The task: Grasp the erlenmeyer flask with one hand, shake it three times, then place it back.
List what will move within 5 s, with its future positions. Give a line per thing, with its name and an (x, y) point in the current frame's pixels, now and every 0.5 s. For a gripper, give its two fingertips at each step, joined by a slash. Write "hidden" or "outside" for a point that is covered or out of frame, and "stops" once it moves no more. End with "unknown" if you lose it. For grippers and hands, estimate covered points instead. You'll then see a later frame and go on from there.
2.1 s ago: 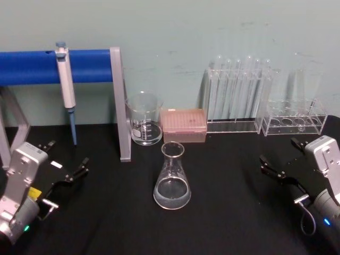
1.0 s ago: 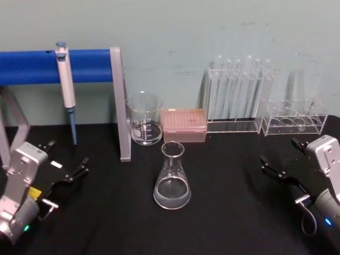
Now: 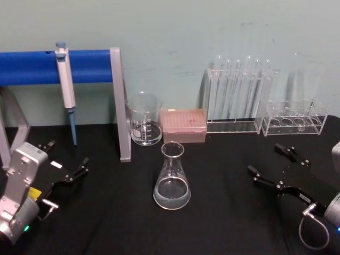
robot's right gripper: (250, 168)/(276, 147) (231, 175)/(252, 149) (214, 180)/(233, 153) (198, 180)/(216, 153) (187, 175)/(204, 149) (177, 173)/(193, 147) (168, 173)/(185, 147) (161, 169)/(179, 144) (158, 168)/(176, 144) stops

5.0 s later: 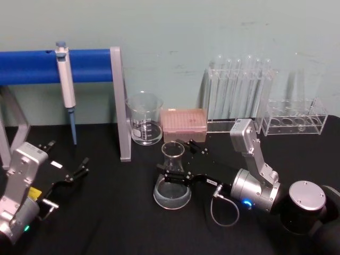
glass erlenmeyer flask: (172, 179) (172, 179) (174, 176) (177, 173) (179, 171) (188, 162) (197, 154) (204, 148) (197, 152) (185, 162) (178, 169)
robot's right gripper: (158, 166)/(177, 142) (161, 161)/(173, 146) (163, 159)/(171, 148) (163, 159)/(172, 148) (170, 151)/(179, 140) (186, 132)/(196, 122) (196, 124)/(208, 116) (198, 124)/(210, 116) (190, 129)/(202, 120) (176, 142)/(187, 130) (168, 151)/(177, 138)

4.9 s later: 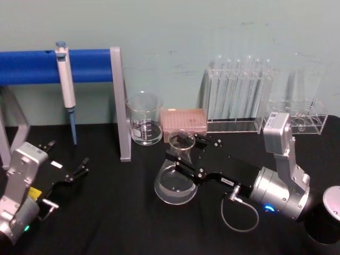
glass erlenmeyer flask: (177, 171) (184, 161) (211, 142) (240, 132) (243, 133) (218, 144) (189, 164) (180, 172) (183, 168) (198, 152) (210, 143)
robot's right gripper: (168, 151)/(178, 137) (175, 142)/(185, 129) (204, 118)/(217, 109) (238, 107)/(252, 101) (246, 106)/(261, 101) (211, 121)/(224, 113) (178, 144)/(189, 132) (170, 154)/(180, 140) (172, 151)/(182, 137) (190, 130)/(202, 119) (227, 108)/(241, 100)

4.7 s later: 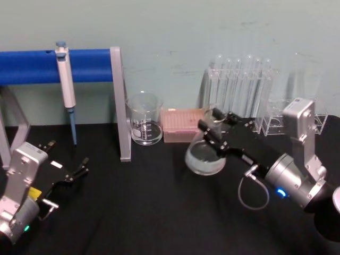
glass erlenmeyer flask: (208, 143) (211, 142) (215, 142) (212, 144) (195, 155) (192, 156) (192, 156) (190, 158) (188, 161) (187, 166) (186, 171)
robot's right gripper: (203, 120)/(215, 111) (239, 104)/(253, 97) (238, 106)/(252, 99) (203, 124)/(215, 114) (185, 135)/(196, 123) (185, 135)/(196, 123) (186, 133)/(196, 123) (183, 135)/(192, 125) (180, 142)/(189, 131) (178, 147)/(187, 136) (177, 152)/(185, 141)

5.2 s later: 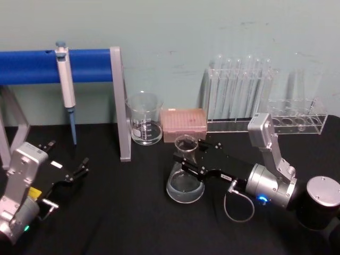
robot's right gripper: (176, 154)/(184, 143) (175, 156)/(183, 145) (175, 158)/(183, 147) (175, 160)/(183, 149) (175, 160)/(183, 149) (175, 160)/(183, 149) (172, 166)/(186, 147) (171, 168)/(188, 144) (172, 167)/(190, 143) (183, 172)/(200, 148) (208, 174)/(226, 152)

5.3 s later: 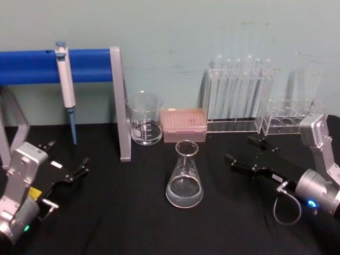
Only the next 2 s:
robot's right gripper: (227, 156)/(249, 139) (238, 138)/(264, 124) (238, 141)/(264, 129) (238, 141)/(265, 130) unknown

